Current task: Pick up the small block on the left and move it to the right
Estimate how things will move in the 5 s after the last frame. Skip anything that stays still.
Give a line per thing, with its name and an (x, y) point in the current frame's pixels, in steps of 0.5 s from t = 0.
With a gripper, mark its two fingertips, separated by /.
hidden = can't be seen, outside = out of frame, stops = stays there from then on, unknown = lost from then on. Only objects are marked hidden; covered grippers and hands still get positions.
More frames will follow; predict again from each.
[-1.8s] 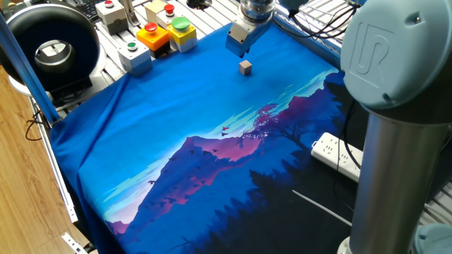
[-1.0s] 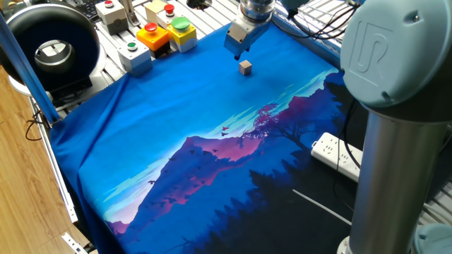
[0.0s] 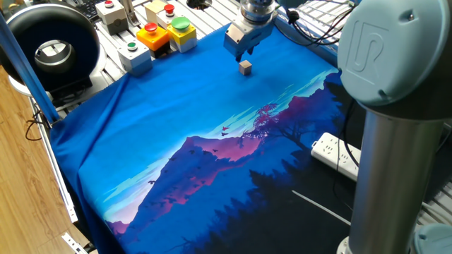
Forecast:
small wooden block: (245, 68) (245, 68) (245, 68) (245, 68) (245, 68) (246, 68) (247, 67) (251, 63) (254, 61) (247, 63) (233, 67)
gripper: (237, 59)/(247, 53) (236, 61)/(247, 55) (236, 63)/(246, 57) (236, 65)/(246, 59) (240, 66)/(245, 63) (244, 65)/(246, 64) (245, 64)/(247, 63) (250, 61)/(251, 60) (252, 59)/(254, 58) (242, 63)/(244, 63) (228, 68)/(230, 67)

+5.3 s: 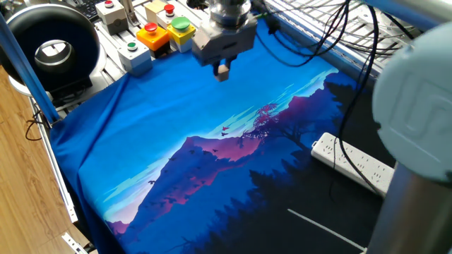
small wooden block: (222, 73) (214, 84) (211, 87) (208, 91) (208, 89) (208, 90) (210, 88) (211, 87) (213, 88) (209, 92) (201, 96)
gripper: (219, 74)/(222, 73) (213, 84)/(215, 84) (209, 90)/(211, 90) (208, 90)/(210, 89) (208, 88)/(210, 87) (208, 89)/(210, 88) (209, 88)/(212, 87) (210, 86)/(213, 85) (213, 87)/(215, 86) (207, 90)/(209, 89) (201, 92)/(203, 91)

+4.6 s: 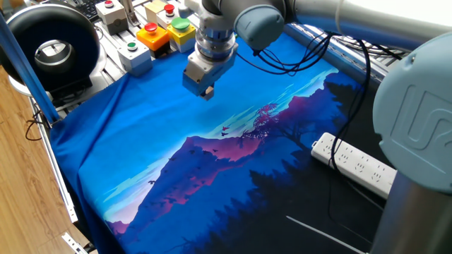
small wooden block: (208, 92) (199, 96) (189, 102) (180, 108) (172, 111) (167, 113) stops
gripper: (206, 91)/(207, 90) (199, 93)/(201, 92) (188, 101)/(189, 100) (178, 107)/(180, 106) (170, 110)/(172, 109) (166, 112)/(168, 111) (164, 113)/(166, 112) (164, 114)/(168, 112) (160, 115)/(170, 110) (154, 118)/(173, 106) (158, 112)/(171, 104)

